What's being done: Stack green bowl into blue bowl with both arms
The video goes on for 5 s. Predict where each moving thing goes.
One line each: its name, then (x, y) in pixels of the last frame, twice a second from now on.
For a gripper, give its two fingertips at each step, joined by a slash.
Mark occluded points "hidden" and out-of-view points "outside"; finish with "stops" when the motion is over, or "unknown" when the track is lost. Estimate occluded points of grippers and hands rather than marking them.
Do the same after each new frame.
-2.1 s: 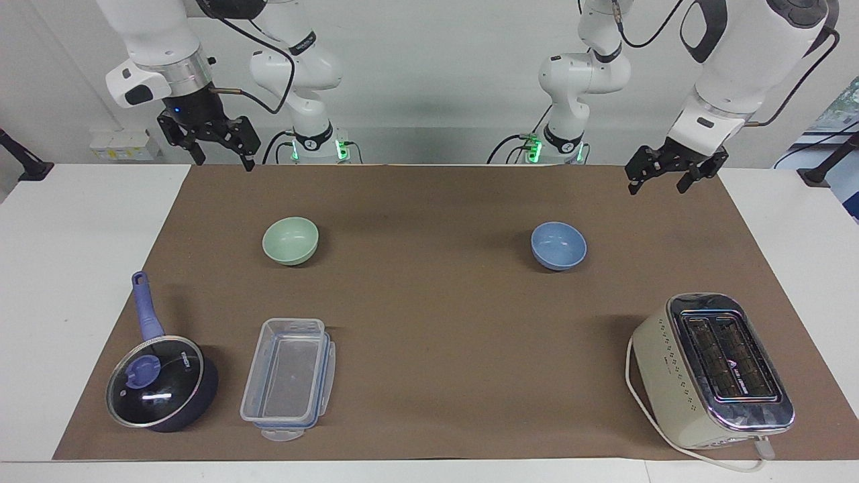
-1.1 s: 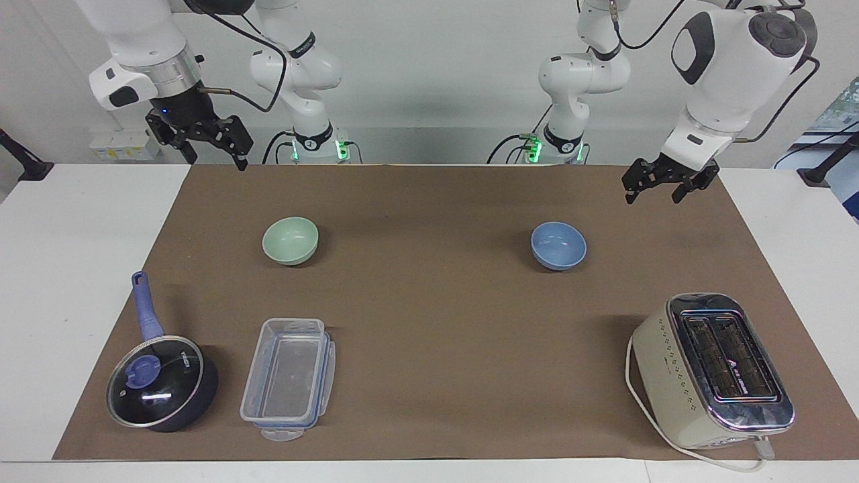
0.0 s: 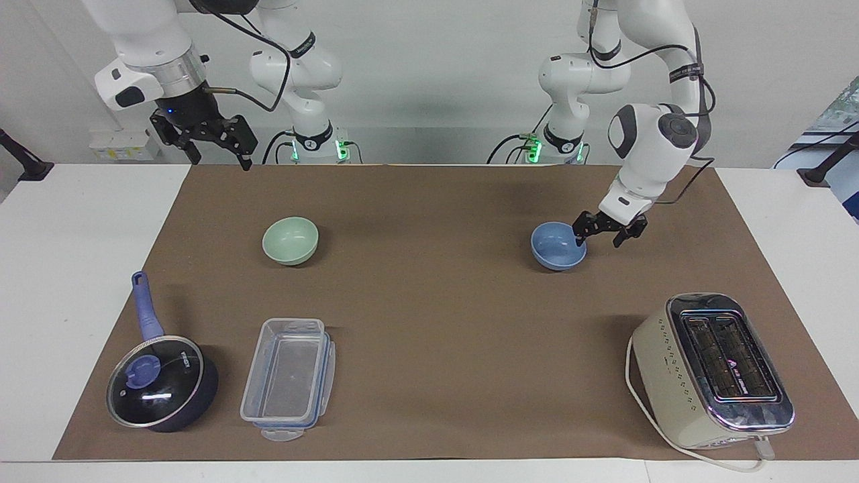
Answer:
blue bowl: (558, 246) (558, 246) (554, 249) (566, 243) (555, 229) (531, 214) (492, 213) (460, 216) stops
robot's left gripper: (579, 244)/(613, 244) (559, 249)/(592, 250) (572, 254)/(576, 254) (589, 248)/(591, 249) (600, 230)/(602, 230) (561, 218)/(563, 218) (504, 216)/(506, 216) (478, 224)/(480, 224) (484, 234)/(511, 234) (566, 240)/(602, 240) (629, 214)/(672, 213)

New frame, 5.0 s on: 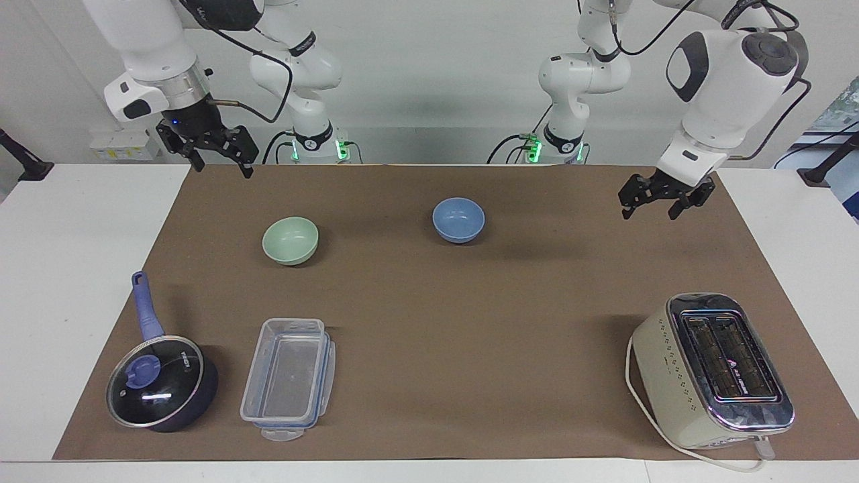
green bowl: (290, 240) (290, 240) (290, 240) (290, 240) (290, 240) (292, 243) (321, 232) (382, 223) (439, 217) (458, 215) (459, 212)
robot's left gripper: (626, 216)/(669, 215) (647, 189)/(694, 188) (653, 186)/(700, 185) stops
robot's right gripper: (204, 169)/(249, 175) (233, 201)/(272, 207) (251, 230)/(286, 234) (252, 244)/(285, 246) (259, 245)/(281, 247) (267, 242)/(269, 242) (292, 232)/(294, 232) (355, 225)/(356, 224) (415, 219)/(416, 219) (432, 217)/(433, 216) (432, 214)/(434, 214)

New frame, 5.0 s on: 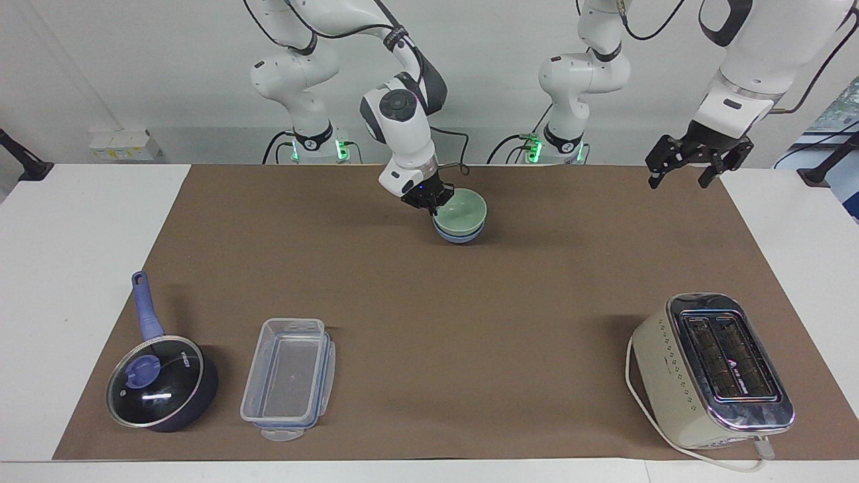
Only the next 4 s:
robot's right gripper: (432, 214)/(434, 214) (424, 214)/(442, 213) (390, 214)/(427, 212) (317, 221)/(357, 222) (239, 210)/(280, 213) (205, 182)/(251, 189) stops

